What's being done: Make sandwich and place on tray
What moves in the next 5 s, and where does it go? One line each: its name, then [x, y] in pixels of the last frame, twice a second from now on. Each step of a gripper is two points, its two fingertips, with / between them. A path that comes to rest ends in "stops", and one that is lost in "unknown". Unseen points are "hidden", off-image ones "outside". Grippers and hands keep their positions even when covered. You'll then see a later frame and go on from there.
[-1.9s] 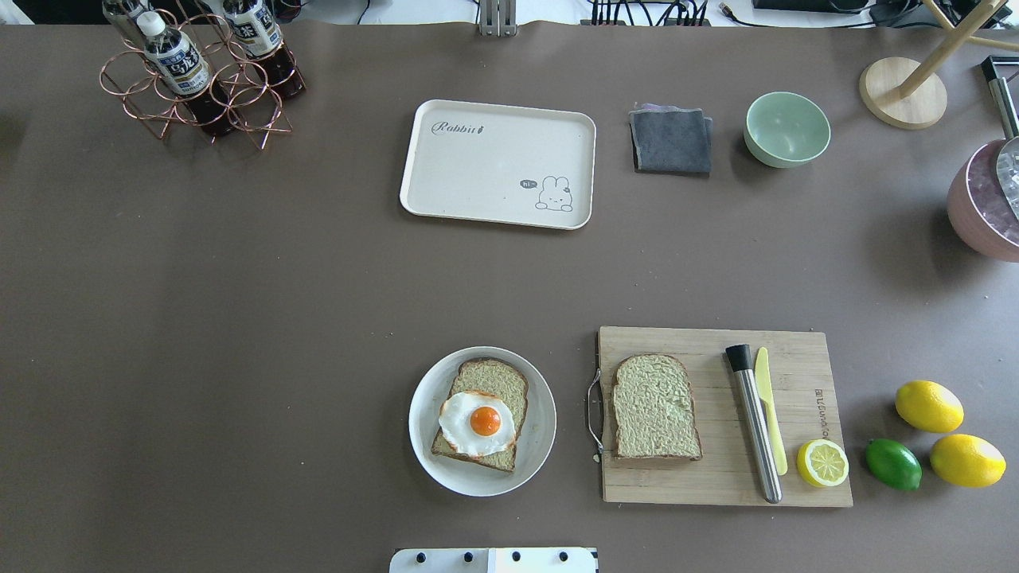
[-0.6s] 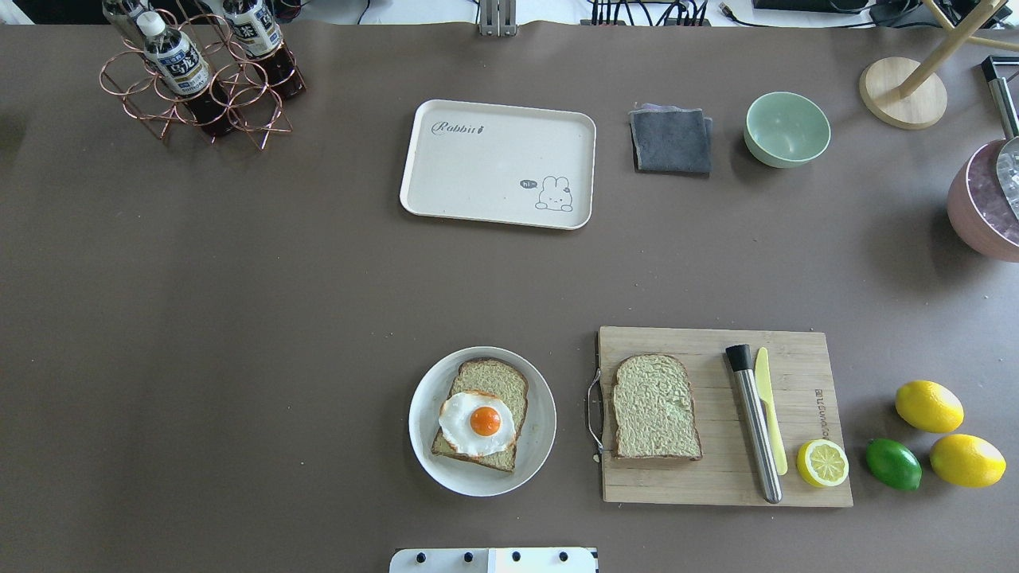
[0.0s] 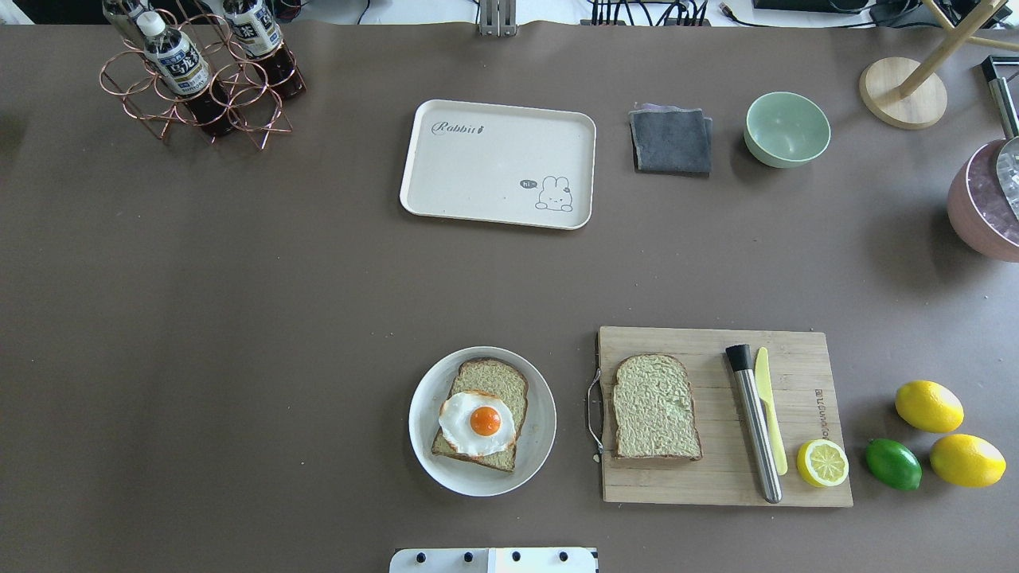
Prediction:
robot's left gripper: outside outside outside outside outside/[15, 146] [124, 148]/[181, 168] [249, 194]/[310, 208] [291, 212]/[354, 224] stops
robot's right gripper: outside outside outside [1003, 211]/outside [925, 223]/[983, 219] [836, 251]/[894, 261] [774, 312]/[836, 328] [708, 382]/[767, 396] [679, 415]/[723, 420] [677, 422]/[715, 426] [681, 434]/[717, 436]

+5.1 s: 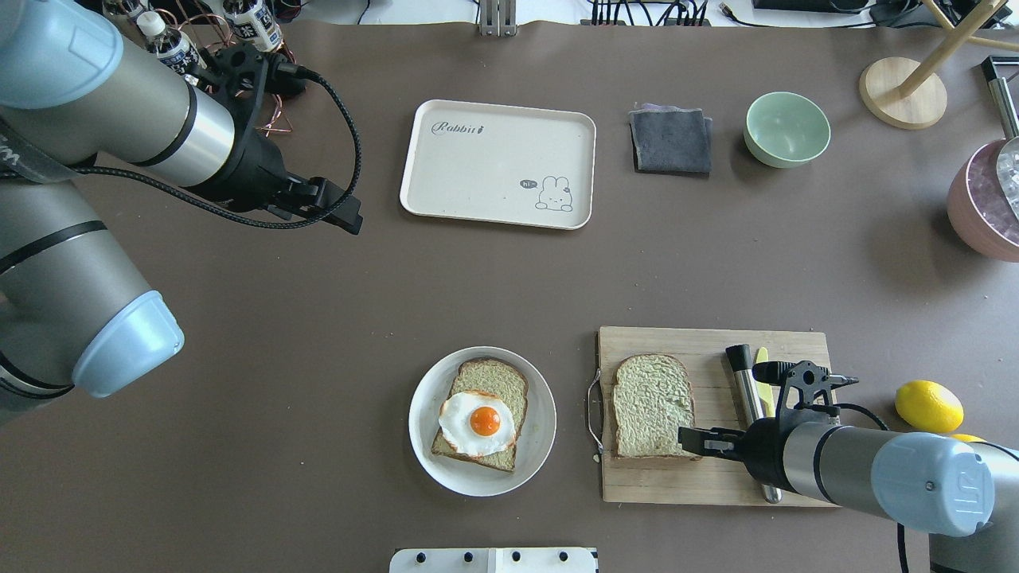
plain bread slice: [656, 407] [655, 407] [655, 407] [654, 407] [644, 401] [614, 394] [537, 404] [491, 410] [486, 412] stops
robot's right gripper: [682, 434]/[717, 437] [682, 437]/[712, 439] [678, 441]/[707, 443] [684, 444]/[695, 444] [685, 435]/[690, 435] [653, 423]/[656, 424] [552, 432]/[556, 433] [510, 460]/[515, 462] [506, 466]/[510, 467] [508, 456]/[512, 458] [507, 452]/[514, 454]

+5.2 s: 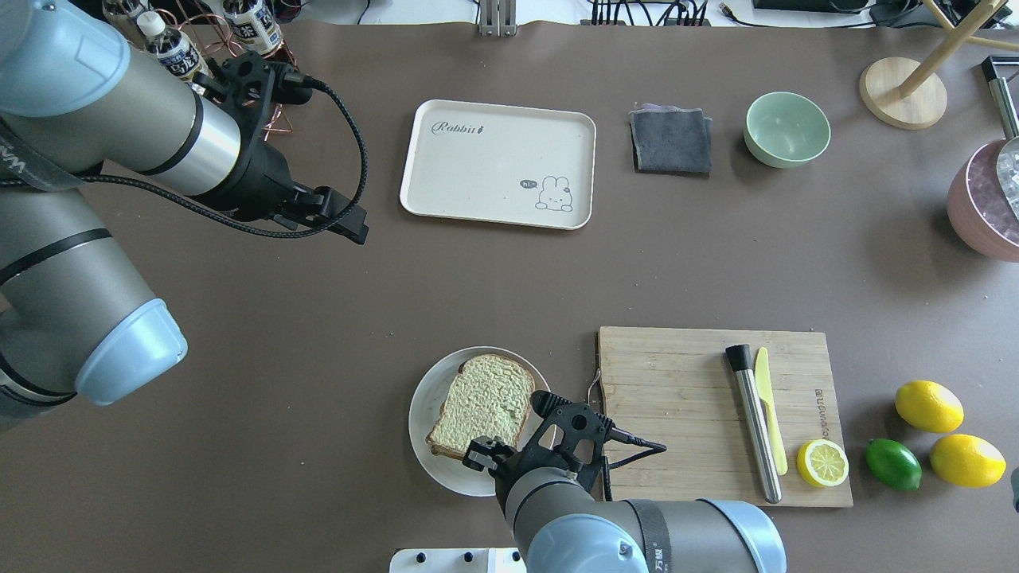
robot's left gripper: [299, 221]/[361, 234] [302, 225]/[364, 238] [319, 253]/[381, 264] [336, 275]/[396, 287] [345, 296]/[403, 309] [354, 330]/[405, 344] [371, 354]/[420, 362] [385, 374]/[417, 378] [400, 404]/[428, 406] [411, 414]/[427, 415] [411, 413]/[427, 415]
robot's right gripper: [498, 445]/[522, 454] [492, 411]/[553, 435] [575, 319]/[639, 344] [704, 254]/[773, 265] [915, 215]/[985, 207] outside outside outside stops

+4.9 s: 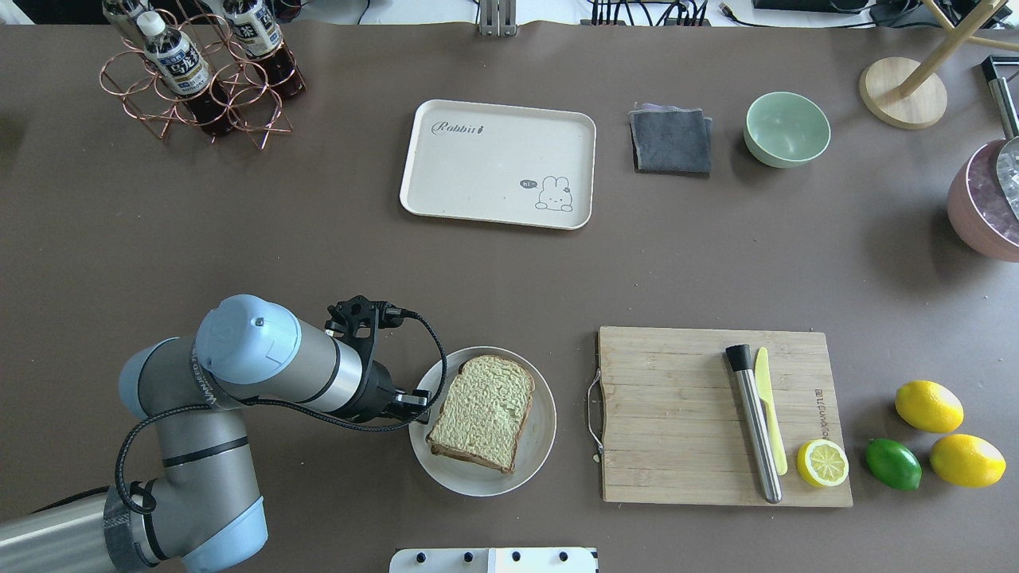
plain bread slice: [481, 411] [482, 411] [486, 411] [485, 397] [481, 333] [486, 237] [504, 163] [512, 126] [518, 131] [522, 138] [522, 138]
round white plate: [482, 420] [484, 421] [487, 421] [484, 406] [482, 343] [487, 249] [504, 176] [510, 136] [511, 142] [511, 151] [511, 151]
tan bread slice: [481, 415] [482, 416] [486, 416] [484, 402] [481, 340] [486, 246] [504, 173] [510, 136] [513, 141] [514, 150] [514, 150]
fried egg: hidden hidden hidden hidden hidden hidden [502, 178] [509, 141] [511, 145] stops
robot's left gripper: [411, 413]/[427, 415] [410, 412]/[425, 413] [417, 412]/[419, 413] [415, 402]/[417, 402] [404, 344]/[406, 344] [417, 251]/[418, 251] [439, 171]/[441, 170] [446, 136]/[448, 136] [448, 135]/[451, 134] [440, 132]/[464, 130] [387, 132]/[442, 125]

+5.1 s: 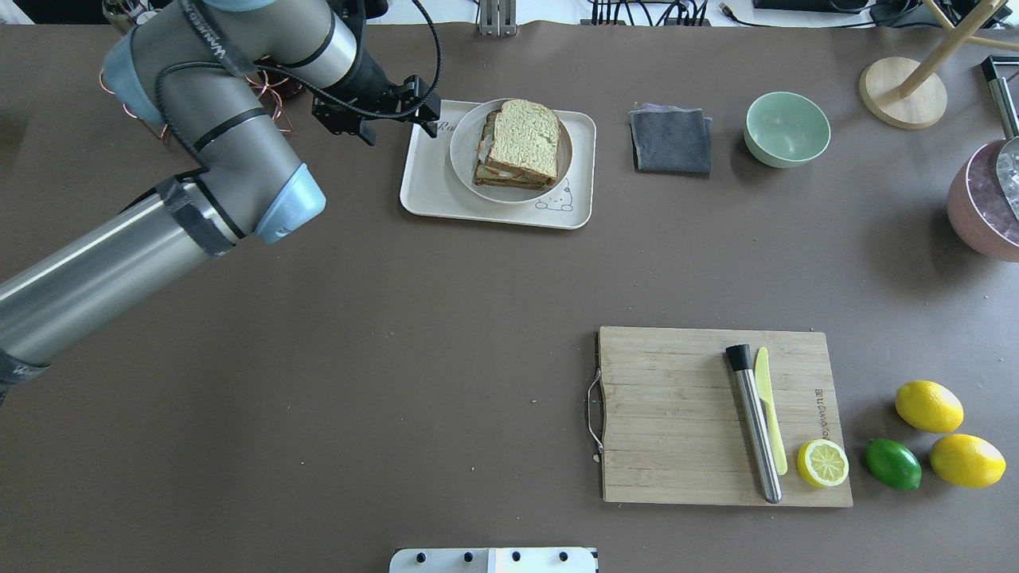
robot's left gripper: [375, 137]/[431, 131] [222, 129]/[284, 130] outside/[16, 80] outside outside outside outside outside outside stops

